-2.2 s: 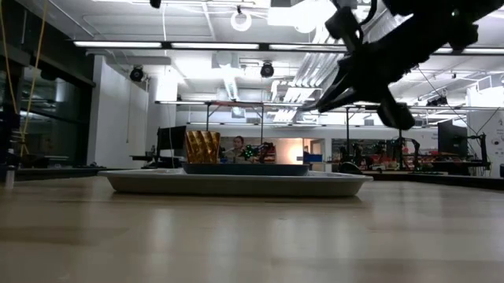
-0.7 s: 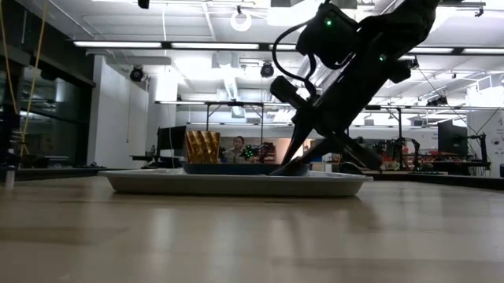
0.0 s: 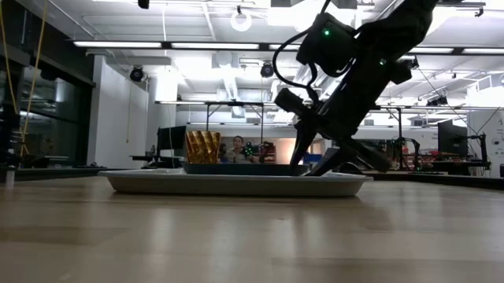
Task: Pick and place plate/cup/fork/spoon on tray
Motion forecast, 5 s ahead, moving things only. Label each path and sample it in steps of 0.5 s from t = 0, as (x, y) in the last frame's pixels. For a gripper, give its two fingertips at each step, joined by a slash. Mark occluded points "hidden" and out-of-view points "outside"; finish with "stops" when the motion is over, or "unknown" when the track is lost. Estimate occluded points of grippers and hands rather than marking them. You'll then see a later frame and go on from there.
robot's right gripper: (289, 175)/(303, 184) (295, 173)/(308, 182) (330, 153)/(342, 159) (323, 176)/(323, 176) (320, 178)/(320, 178) (312, 181)/(312, 181) (318, 180)/(318, 180) (373, 135)/(373, 135) (369, 127)/(369, 127) stops

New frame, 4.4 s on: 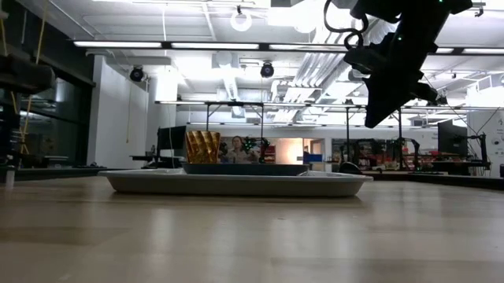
fork with wooden handle: hidden hidden hidden hidden (127, 16) (238, 5) (266, 8) (271, 11) (284, 12) (286, 12) hidden
robot's right gripper: (369, 127)/(369, 127) (369, 127)/(369, 127) (369, 127)/(369, 127) (367, 126)/(367, 126) (314, 69)/(314, 69) outside/(275, 12) outside/(273, 6) outside/(272, 4) outside outside outside

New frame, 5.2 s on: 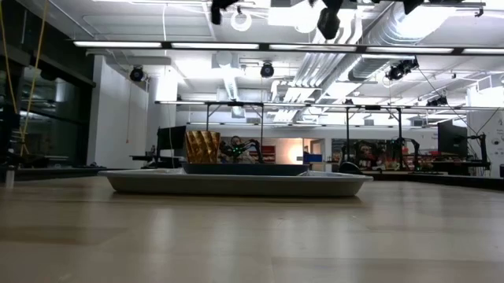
fork with wooden handle: hidden hidden hidden hidden hidden hidden (205, 10) (194, 34) (206, 47) (220, 54) (223, 55)
robot's left gripper: outside outside outside outside outside outside (196, 31)/(196, 31) (172, 57)/(172, 57) (175, 83)/(175, 83) (196, 83)/(196, 83) (196, 89)/(196, 89)
robot's right gripper: outside outside outside outside outside outside outside outside/(271, 20) (258, 5)/(258, 32) (261, 32)/(265, 54) (258, 23)/(260, 43)

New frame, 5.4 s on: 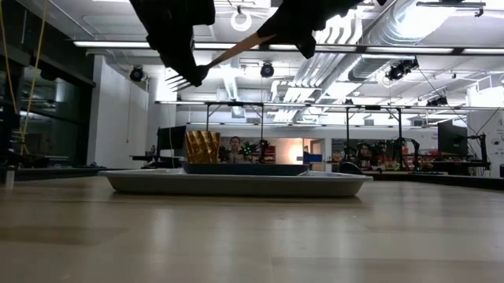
fork with wooden handle: (224, 56) (249, 51) (273, 47) (295, 46) (298, 9) hidden hidden hidden hidden hidden hidden
robot's left gripper: (200, 86)/(200, 86) (195, 85)/(195, 81) (185, 39)/(189, 27) (198, 9)/outside (209, 23)/outside (238, 4)/outside outside outside outside outside outside
robot's right gripper: (260, 34)/(261, 39) (270, 39)/(270, 42) (313, 41)/(313, 43) (330, 34)/(330, 37) (310, 8)/(310, 12) outside outside outside outside outside outside

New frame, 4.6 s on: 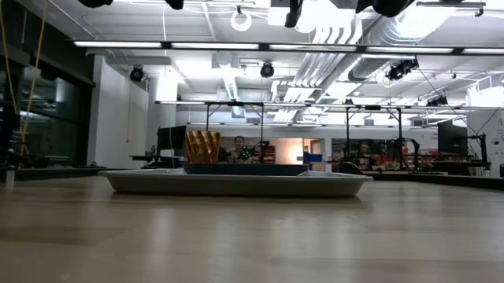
fork with wooden handle: hidden hidden hidden hidden hidden (206, 57) (219, 62) (222, 61) (225, 56) (240, 45) (298, 64)
robot's left gripper: outside outside outside outside outside (246, 33)/(246, 33) (257, 43)/(257, 43) (263, 38)/(263, 38) (261, 39)/(261, 39) (261, 35)/(260, 26) (241, 4)/outside
robot's right gripper: outside outside outside outside/(291, 3) outside/(300, 9) outside/(286, 4) (266, 0)/(268, 21) (257, 8)/(260, 27) (258, 12)/(258, 13) (277, 9)/(277, 9) (315, 36)/(315, 36)

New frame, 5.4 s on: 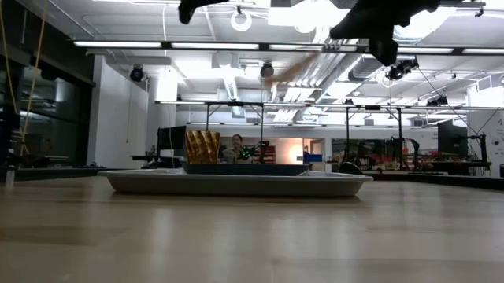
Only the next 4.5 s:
fork with wooden handle: (306, 63) (290, 74) (260, 116) (265, 156) (269, 169) (271, 172) hidden hidden hidden hidden
robot's right gripper: (331, 39)/(331, 39) (341, 64)/(341, 64) (322, 110)/(322, 110) (313, 144)/(313, 144) (318, 156)/(318, 156) (318, 163)/(318, 163) (314, 160)/(321, 167) (309, 163)/(326, 177) (296, 162)/(312, 175) (295, 163)/(312, 177)

